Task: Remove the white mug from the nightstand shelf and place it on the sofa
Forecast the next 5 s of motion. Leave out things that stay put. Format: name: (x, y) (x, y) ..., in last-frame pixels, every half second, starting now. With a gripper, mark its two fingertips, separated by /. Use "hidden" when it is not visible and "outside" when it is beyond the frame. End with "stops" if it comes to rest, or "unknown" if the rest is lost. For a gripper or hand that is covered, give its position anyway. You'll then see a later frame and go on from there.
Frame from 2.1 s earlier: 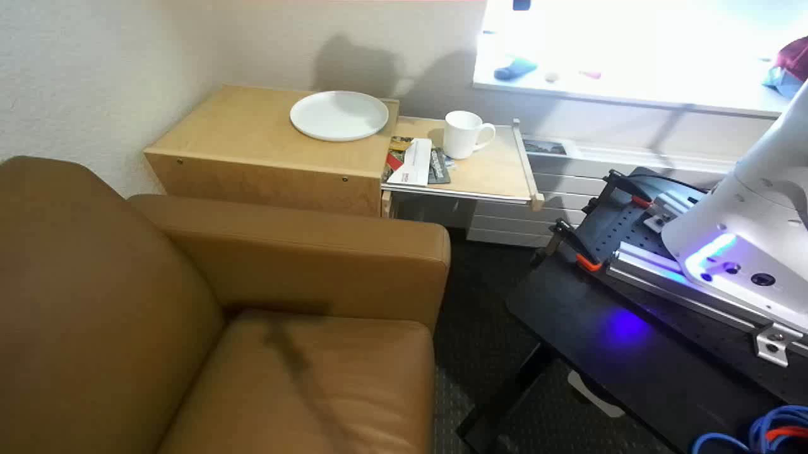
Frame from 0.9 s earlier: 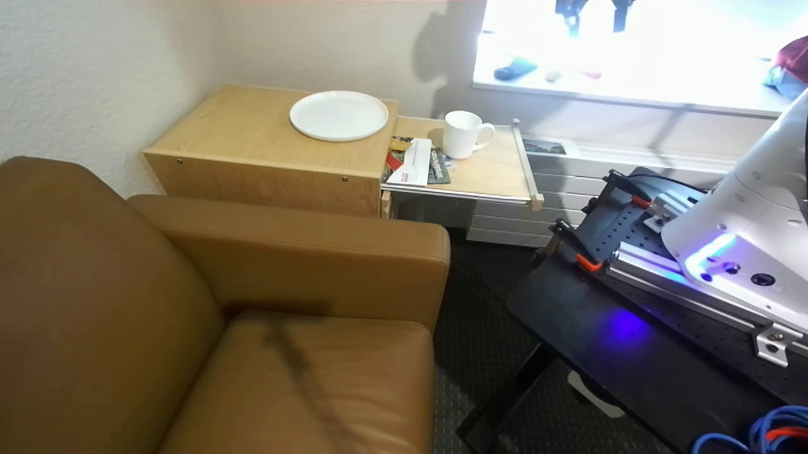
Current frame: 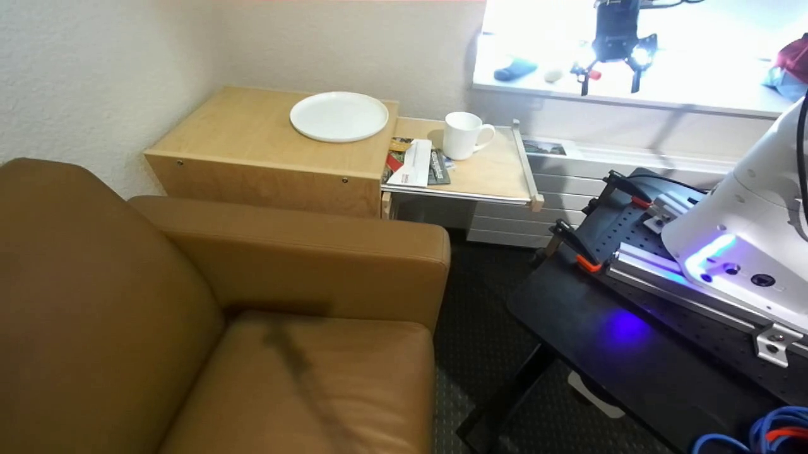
gripper: (632, 90)/(586, 93) (622, 98)/(575, 99) (571, 115)/(534, 108) (558, 114)/(525, 106) (517, 114)/(496, 103) (514, 121)/(495, 110) (506, 126)/(490, 116) (503, 133)/(486, 124) (502, 139)/(485, 130) (498, 143)/(486, 136) (493, 141)/(489, 139)

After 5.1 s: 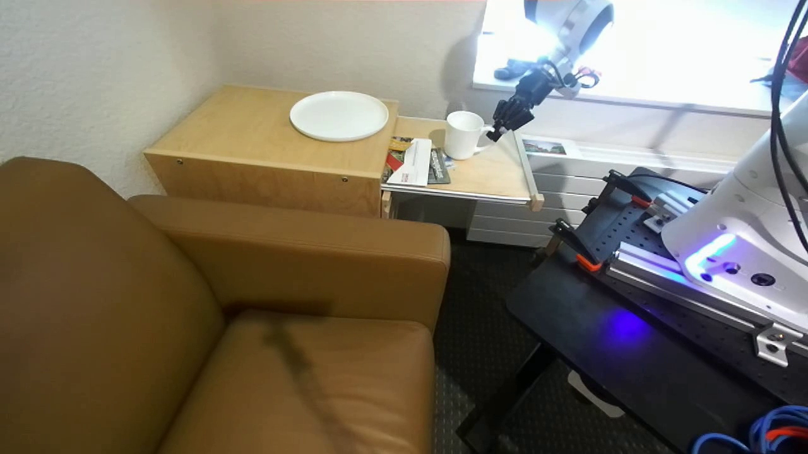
white mug: (466, 135) (463, 134) (465, 114) (456, 82) (437, 69) (428, 74) (392, 68) (371, 69) (375, 78) (386, 84) (385, 90)
gripper: (493, 140)/(490, 138) (491, 136)/(487, 134) (495, 104)/(489, 104) (503, 61)/(494, 61) (474, 47)/(464, 45) (475, 52)/(465, 51) (425, 41)/(416, 39) (405, 57)/(398, 56) (404, 58)/(397, 57) (400, 49)/(393, 49) (386, 66)/(379, 66)

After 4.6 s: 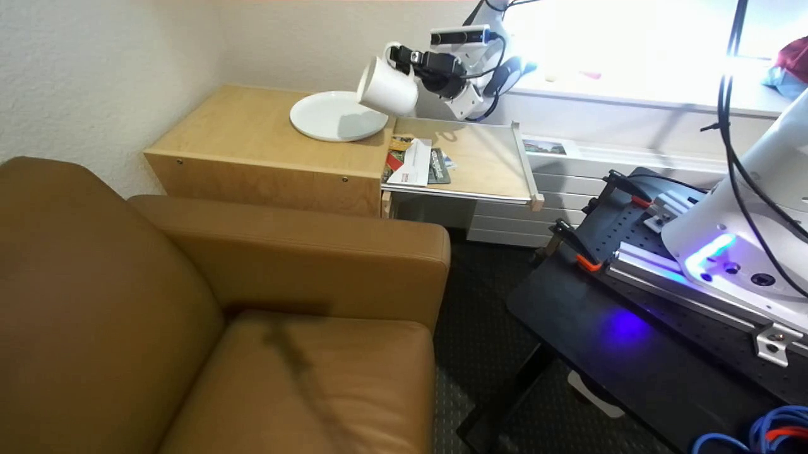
white mug: (388, 86) (384, 91) (380, 96) (387, 115) (405, 114) (412, 107) (417, 99) (399, 117) (373, 144) (369, 195) (383, 251)
gripper: (398, 54)/(391, 55) (384, 64)/(377, 64) (381, 71)/(374, 70) (393, 97)/(386, 96) (411, 103)/(404, 102) (434, 83)/(427, 82) (431, 80)/(424, 81) (414, 101)/(406, 102) (390, 115)/(379, 117) (393, 138)/(379, 143) (408, 226)/(397, 230)

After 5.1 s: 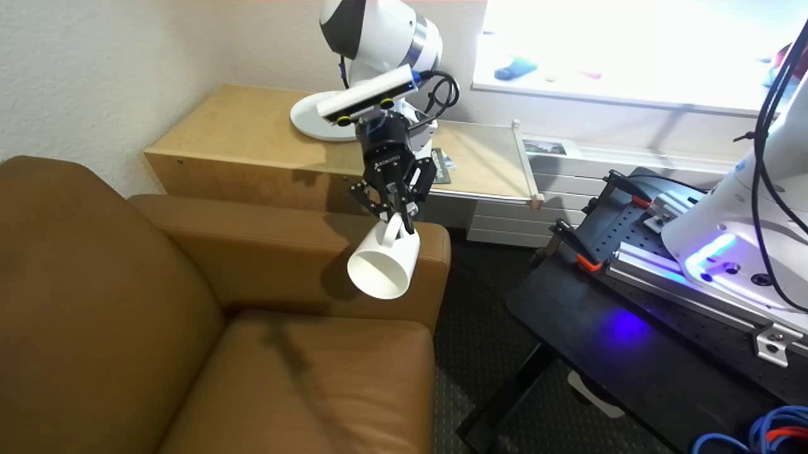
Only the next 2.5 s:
white mug: (385, 259) (348, 272) (319, 257) (291, 241) (302, 275) (323, 322)
gripper: (408, 233)/(397, 237) (375, 264)/(365, 266) (293, 239)/(282, 237) (311, 242)/(302, 241) (321, 267)/(311, 266) (327, 280)/(316, 279)

